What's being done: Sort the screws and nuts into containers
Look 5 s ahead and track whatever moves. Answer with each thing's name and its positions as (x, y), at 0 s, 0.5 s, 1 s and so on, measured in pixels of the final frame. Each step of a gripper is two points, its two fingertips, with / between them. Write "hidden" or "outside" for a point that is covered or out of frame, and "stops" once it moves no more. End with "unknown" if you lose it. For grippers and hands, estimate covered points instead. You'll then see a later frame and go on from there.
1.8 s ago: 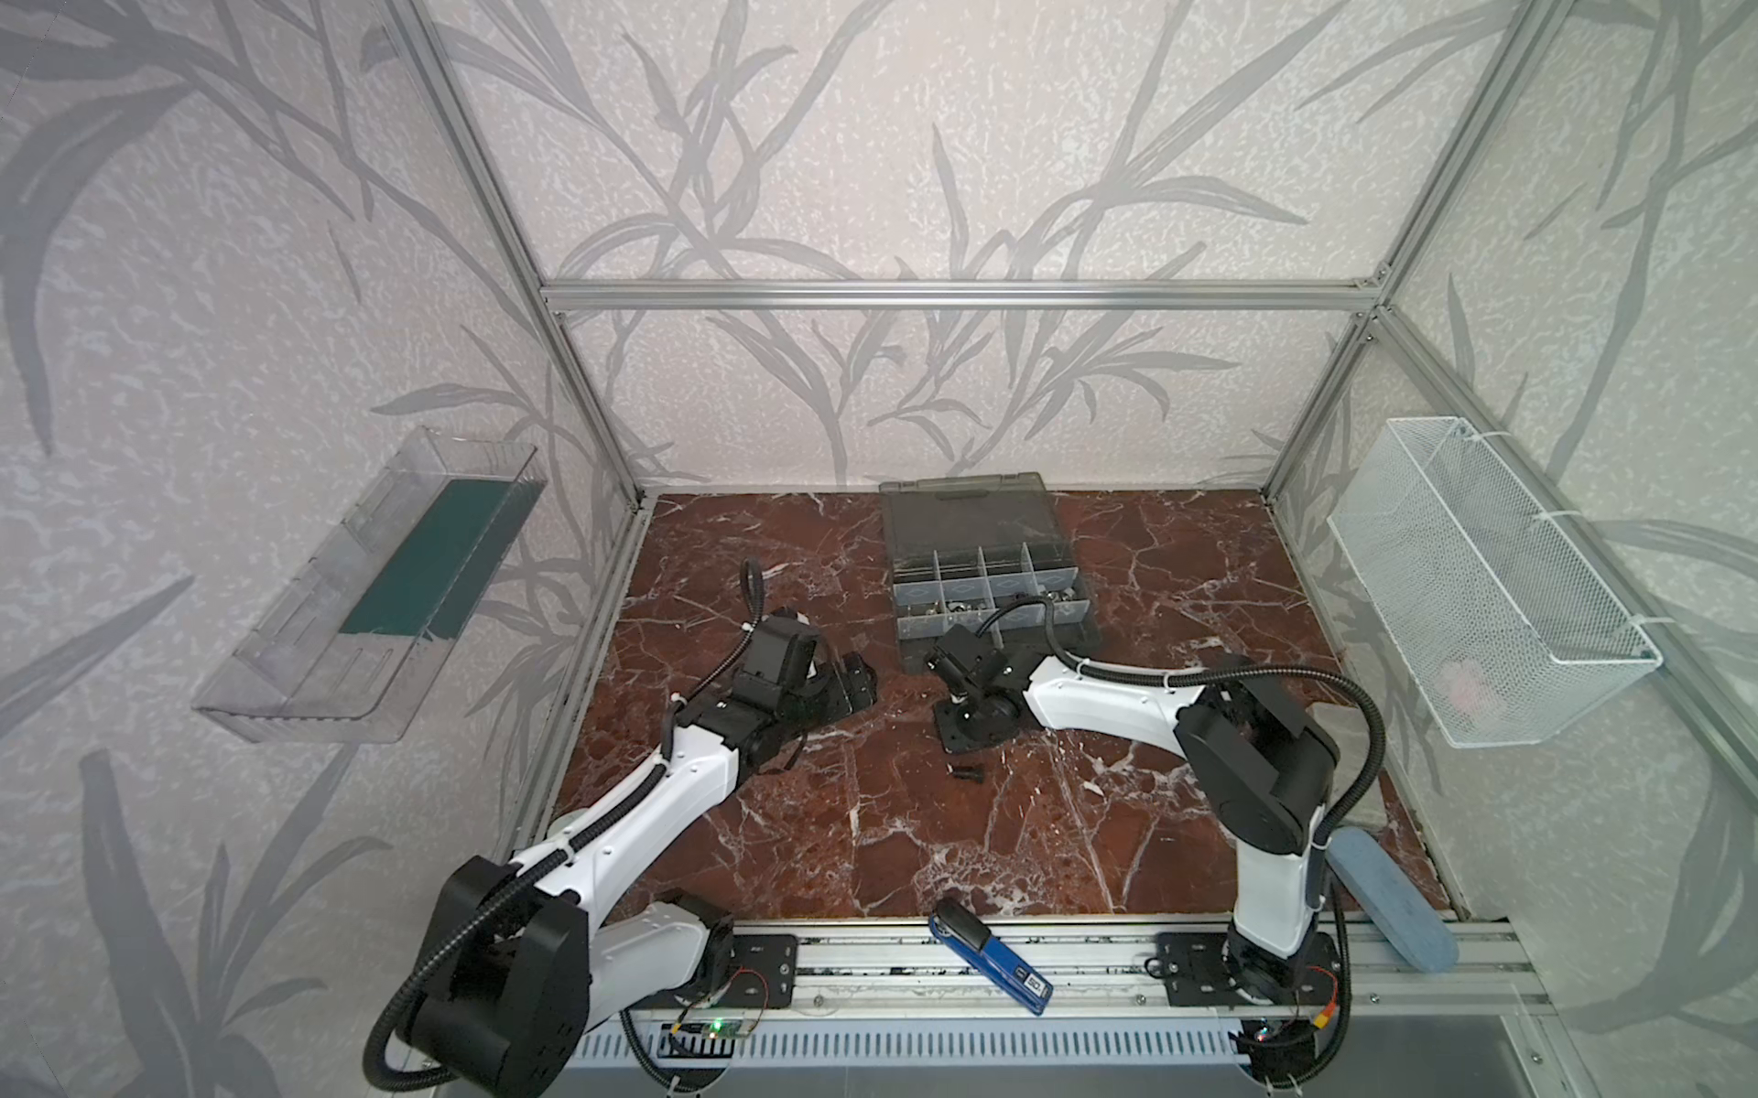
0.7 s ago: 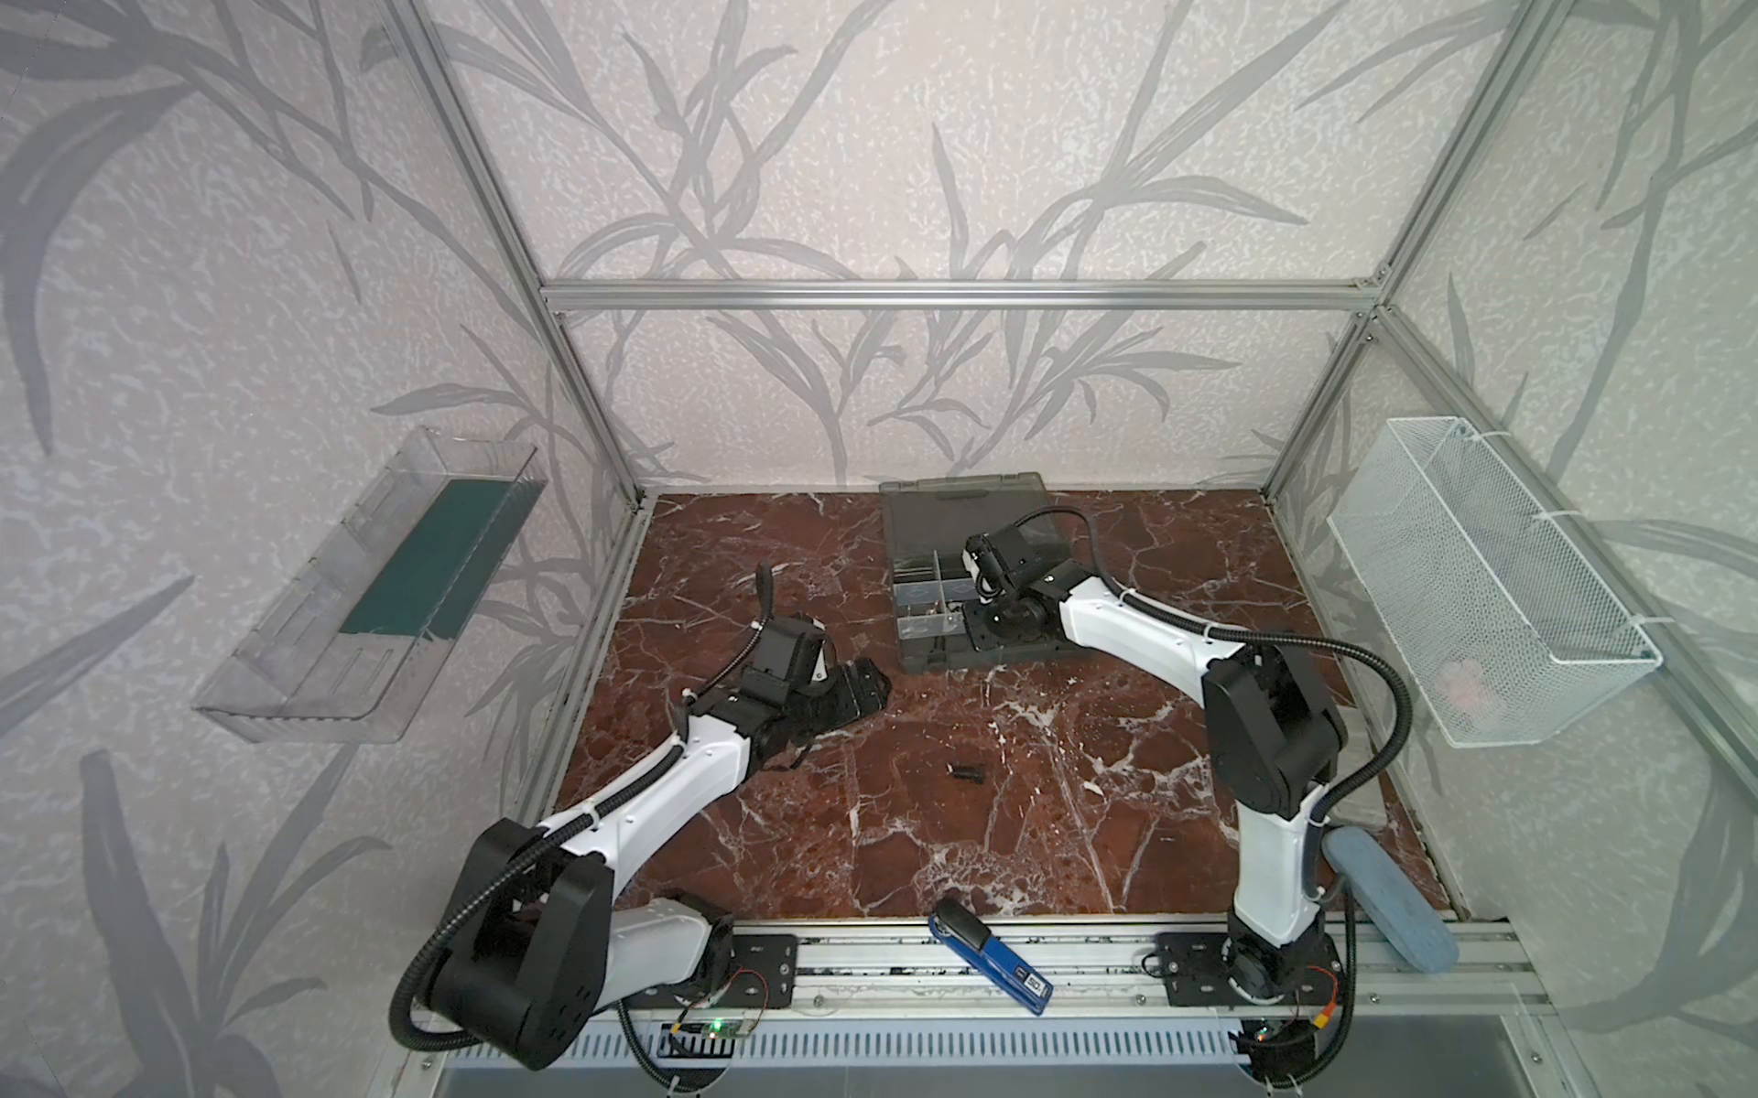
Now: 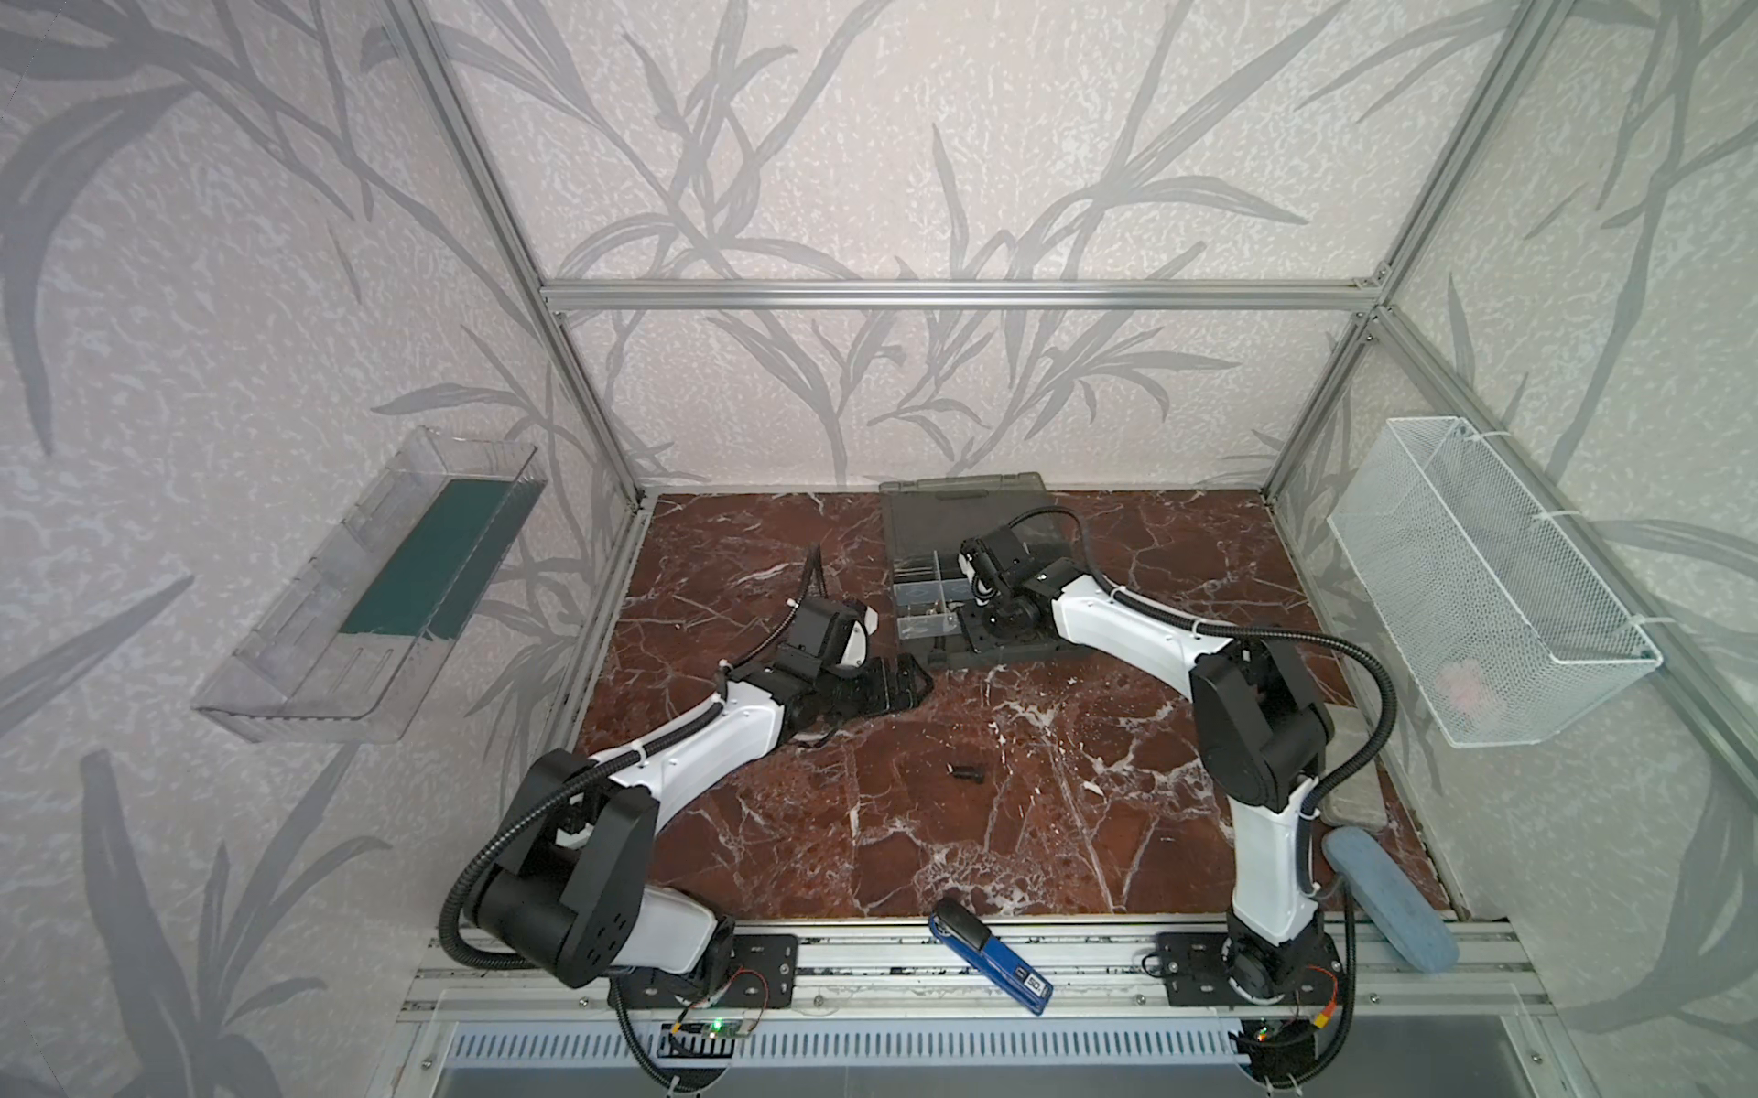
robot's left gripper: (877, 699)/(932, 686) (914, 698)/(968, 706) (958, 702)/(1005, 732) (981, 745)/(1011, 780) (967, 757)/(995, 791) (966, 761)/(989, 790) (971, 767)/(988, 789) (977, 769)/(990, 787) (981, 775)/(989, 787) (982, 774)/(990, 785) (958, 689)/(968, 696)
robot's right gripper: (966, 632)/(998, 622) (1003, 617)/(1038, 610) (1056, 653)/(1092, 652) (1065, 665)/(1101, 666) (1070, 672)/(1105, 674) stops

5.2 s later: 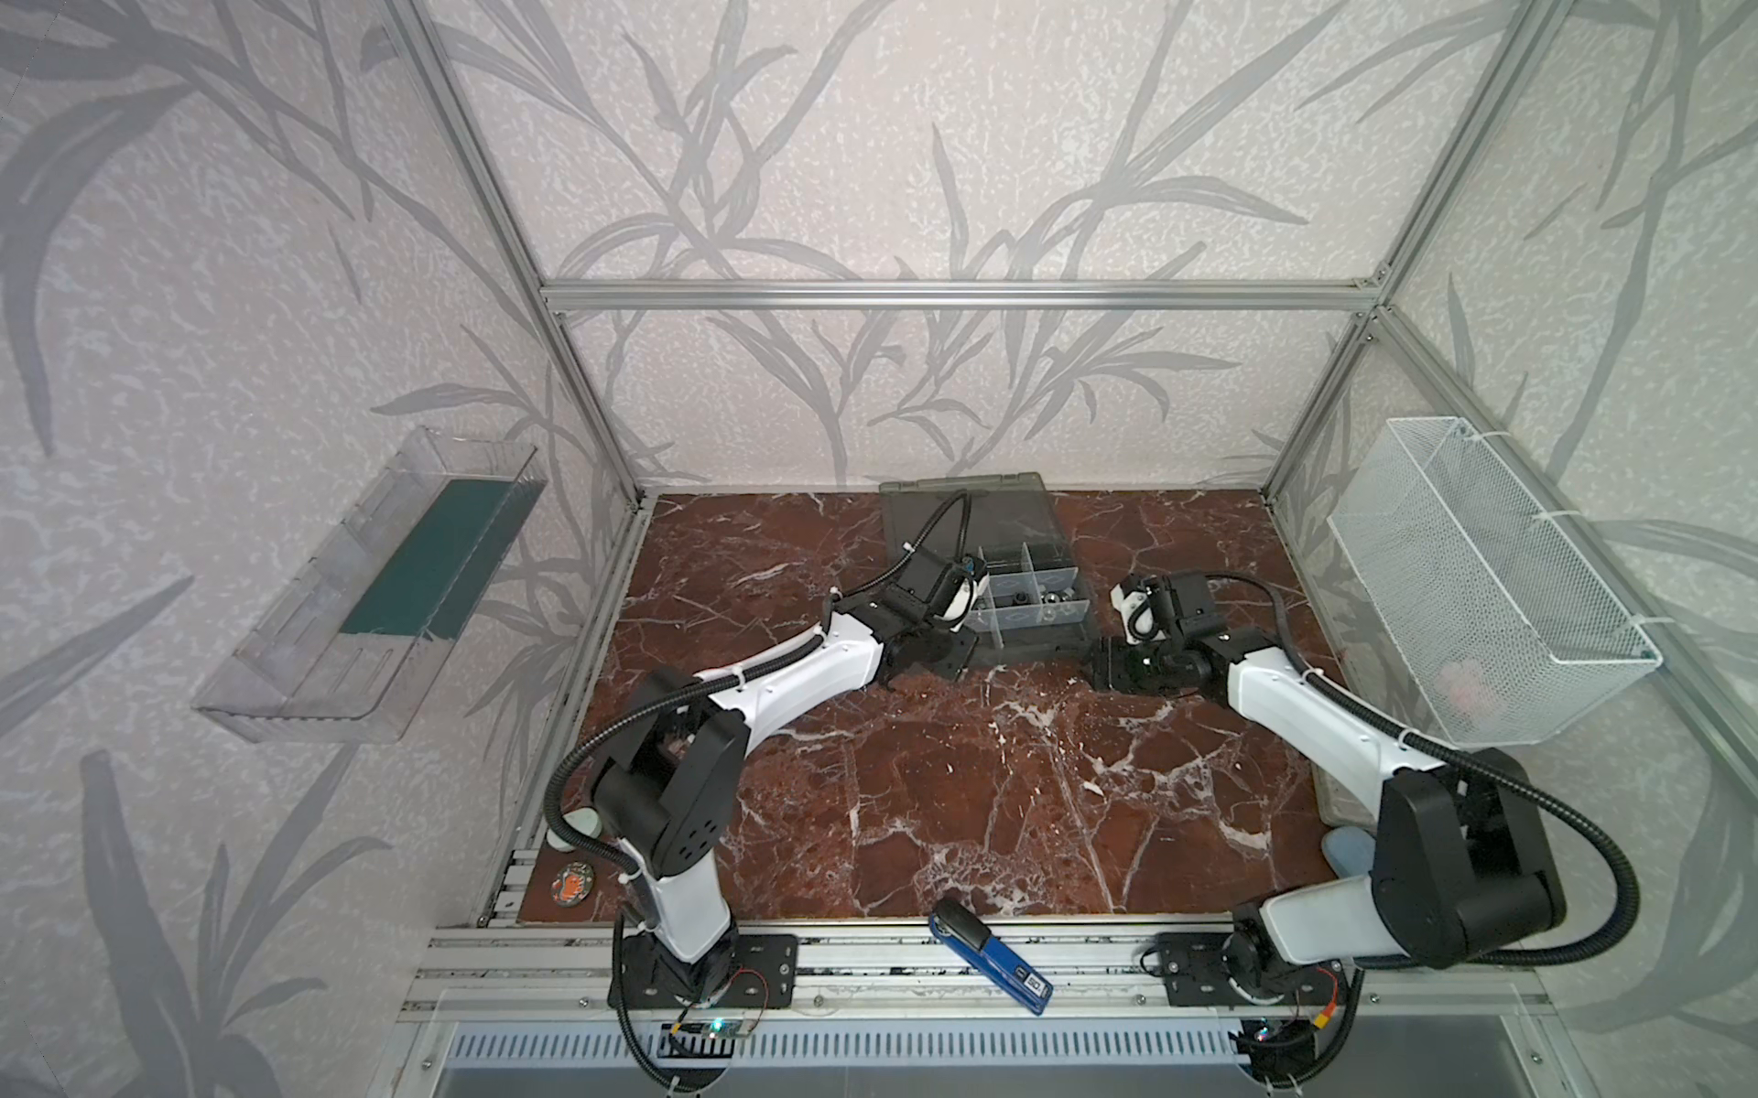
robot's left gripper: (956, 642)/(966, 648) (960, 618)/(970, 623) (959, 602)/(980, 613) (941, 605)/(972, 619) (863, 592)/(919, 609) (783, 622)/(849, 630) (720, 648)/(790, 645) (696, 656)/(766, 649) (695, 643)/(765, 636) (692, 647)/(761, 638) (680, 646)/(749, 631)
robot's right gripper: (1080, 670)/(1115, 673) (1079, 670)/(1114, 673) (1080, 667)/(1116, 671) (1085, 669)/(1121, 672) (1101, 656)/(1138, 651) (1110, 650)/(1149, 640) (1115, 652)/(1154, 641) (1140, 633)/(1181, 627) (1141, 635)/(1187, 631) stops

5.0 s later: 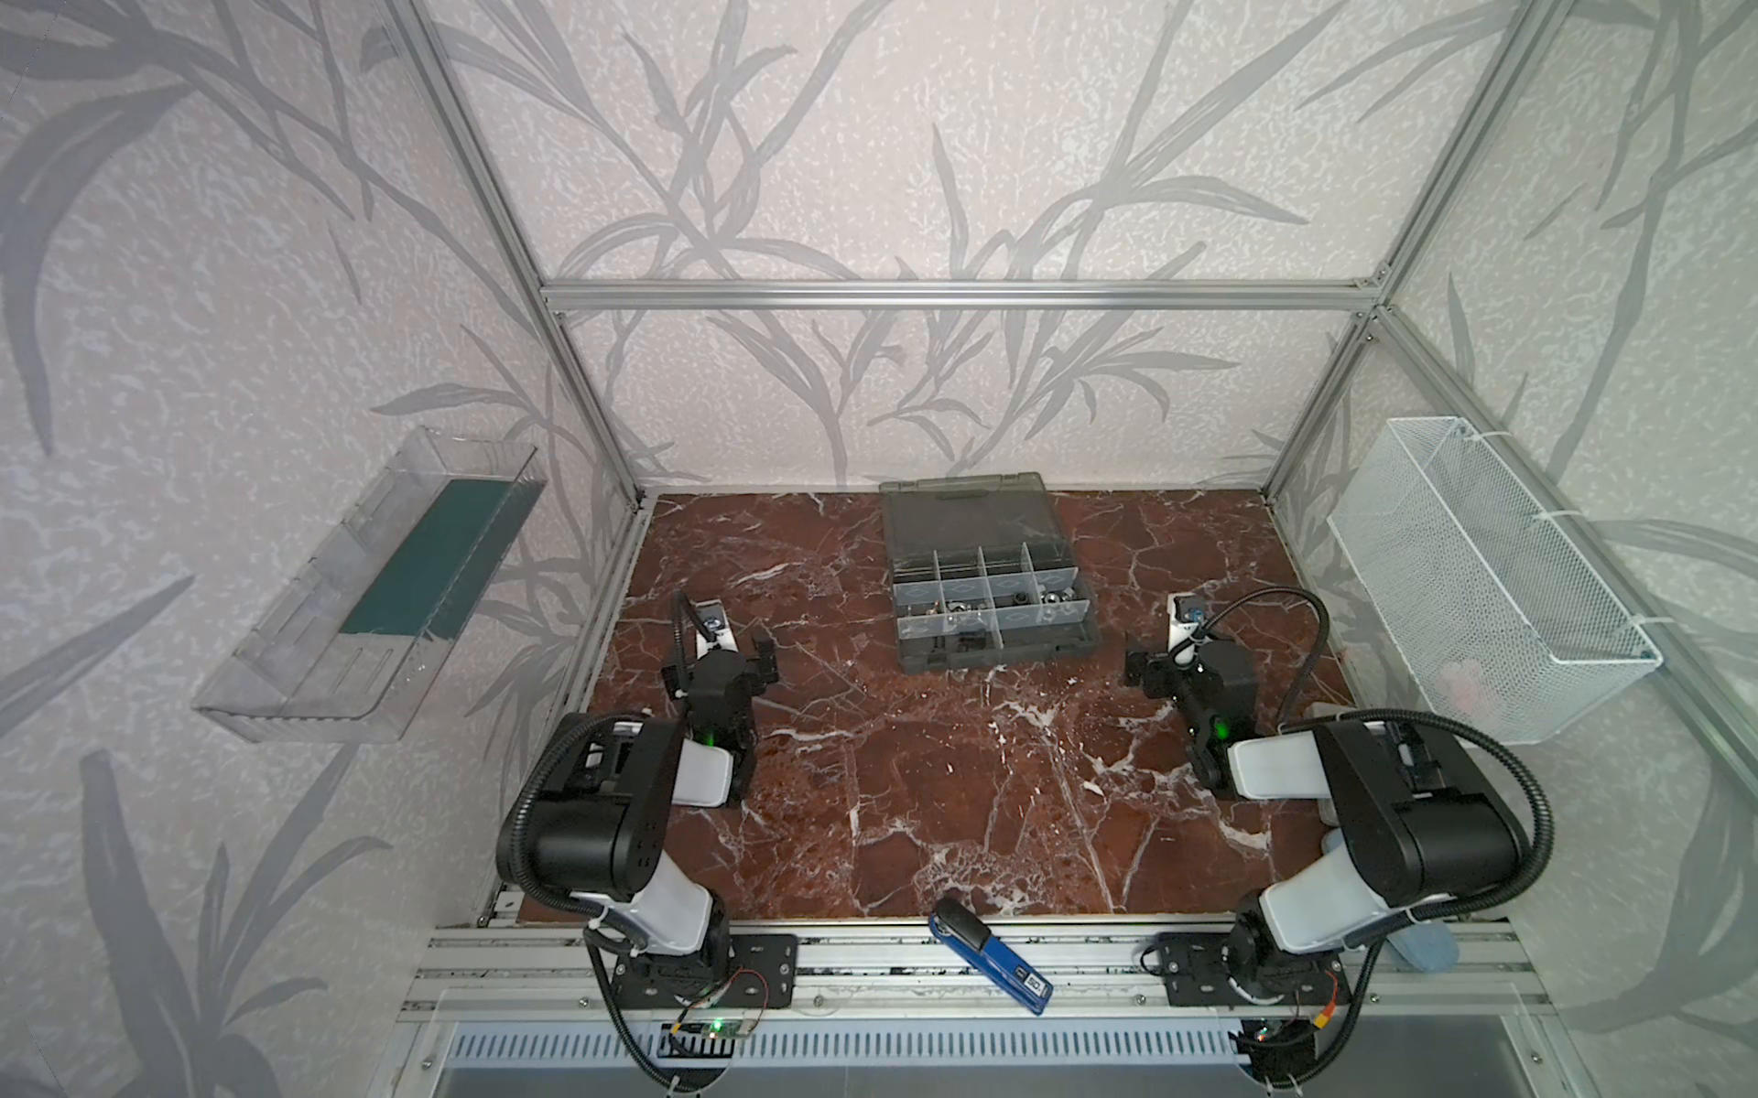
robot's left gripper: (680, 646)/(749, 631) (677, 648)/(745, 633) (676, 648)/(745, 633) (676, 649)/(744, 633) (676, 649)/(744, 633) (676, 649)/(744, 633) (676, 649)/(744, 633) (676, 649)/(744, 633) (677, 650)/(745, 635) (674, 651)/(742, 635) (704, 644)/(710, 643)

